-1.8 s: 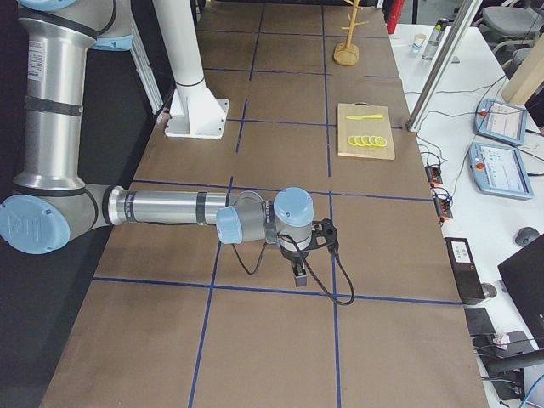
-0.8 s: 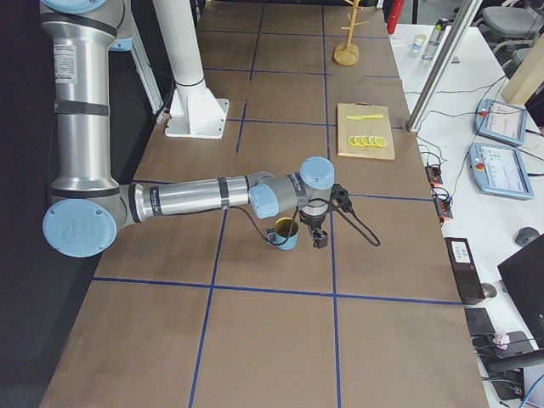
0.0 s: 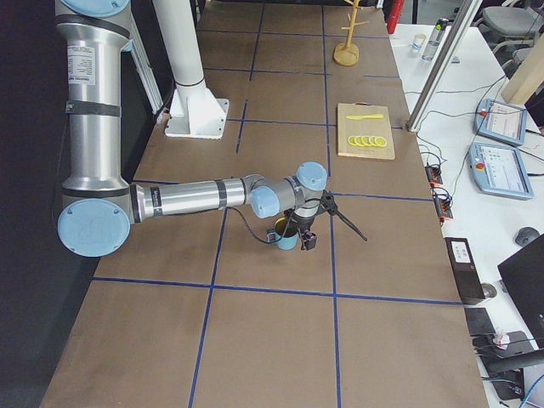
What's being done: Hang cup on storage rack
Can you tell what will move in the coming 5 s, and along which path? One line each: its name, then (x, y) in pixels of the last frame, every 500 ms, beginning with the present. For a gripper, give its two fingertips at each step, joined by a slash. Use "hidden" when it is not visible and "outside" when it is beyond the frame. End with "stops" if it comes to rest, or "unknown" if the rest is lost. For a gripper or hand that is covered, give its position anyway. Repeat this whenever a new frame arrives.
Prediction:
blue cup with yellow interior: (286, 234) (286, 234) (288, 229) (295, 215) (303, 200) (306, 178) (306, 148) (298, 123) (291, 111) (289, 115) (288, 116)
robot's right gripper: (291, 227)/(304, 248) (284, 232)/(297, 251) (287, 238)/(293, 246) (292, 236)/(293, 237) (303, 208)/(303, 209) (302, 168)/(301, 169) (296, 136)/(295, 137) (289, 117)/(288, 118) (285, 114)/(284, 114) (285, 116)/(281, 119) (299, 104)/(290, 116)

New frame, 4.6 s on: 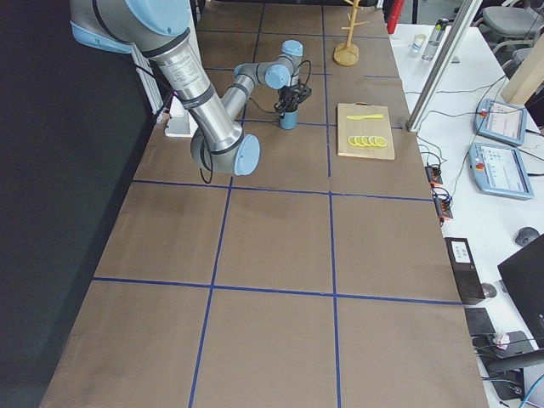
robot's left gripper: outside/(297, 3) outside/(299, 3) outside/(304, 2) (311, 0)/(307, 6) (316, 21)/(308, 26) (315, 42)/(303, 45) (310, 67)/(296, 70) (298, 88)/(284, 92) (289, 102)/(274, 107) (289, 108)/(274, 113) (290, 112)/(277, 116)
robot's right gripper: (287, 114)/(281, 119) (302, 104)/(294, 117) (322, 122)/(320, 139) (331, 173)/(337, 194) (308, 229)/(317, 255) (282, 255)/(289, 283) stops

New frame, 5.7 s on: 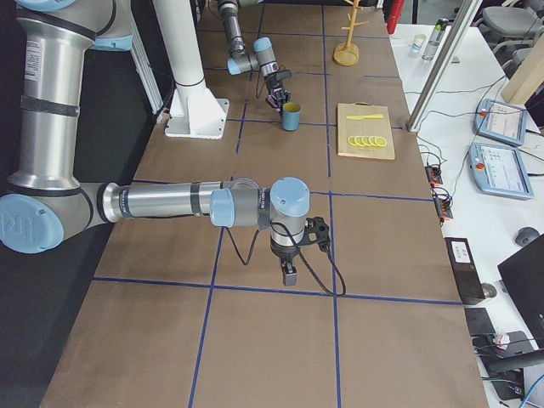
blue cup with yellow interior: (290, 116) (305, 102) (321, 88) (335, 69) (348, 46) (357, 26) (358, 17) (359, 8) stops
robot's left gripper: (285, 116)/(282, 117) (289, 109)/(287, 110) (307, 95)/(306, 95) (328, 68)/(330, 67) (345, 41)/(348, 39) (348, 26)/(351, 23) (351, 11)/(354, 7) (351, 6)/(353, 2) (353, 5)/(355, 1) (354, 6)/(357, 2) (349, 8)/(352, 4)
robot's right gripper: (281, 253)/(287, 281) (282, 252)/(288, 280) (283, 252)/(289, 280) (282, 253)/(289, 281) (283, 252)/(290, 280) (285, 251)/(292, 279) (288, 248)/(296, 276) (290, 245)/(298, 273) stops

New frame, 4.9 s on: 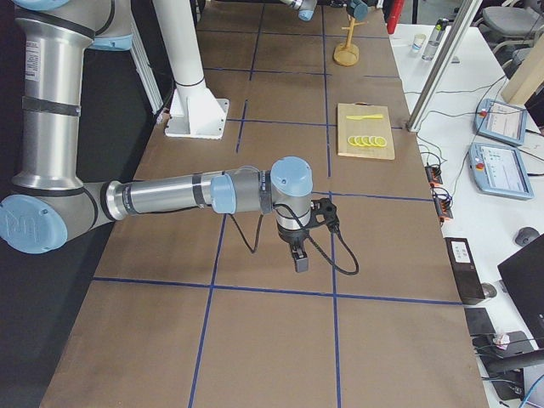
robot's left gripper: (351, 7)/(354, 4) (347, 9)/(350, 5) (341, 14)/outside (336, 14)/outside (328, 11)/outside (328, 9)/(330, 1) (333, 7)/(330, 5) (341, 2)/(336, 7) outside/(335, 1) outside outside

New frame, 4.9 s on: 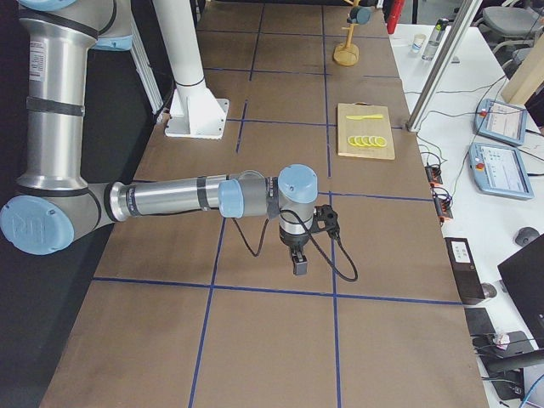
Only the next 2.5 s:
robot's left gripper: outside outside outside/(302, 0) outside outside outside/(296, 0)

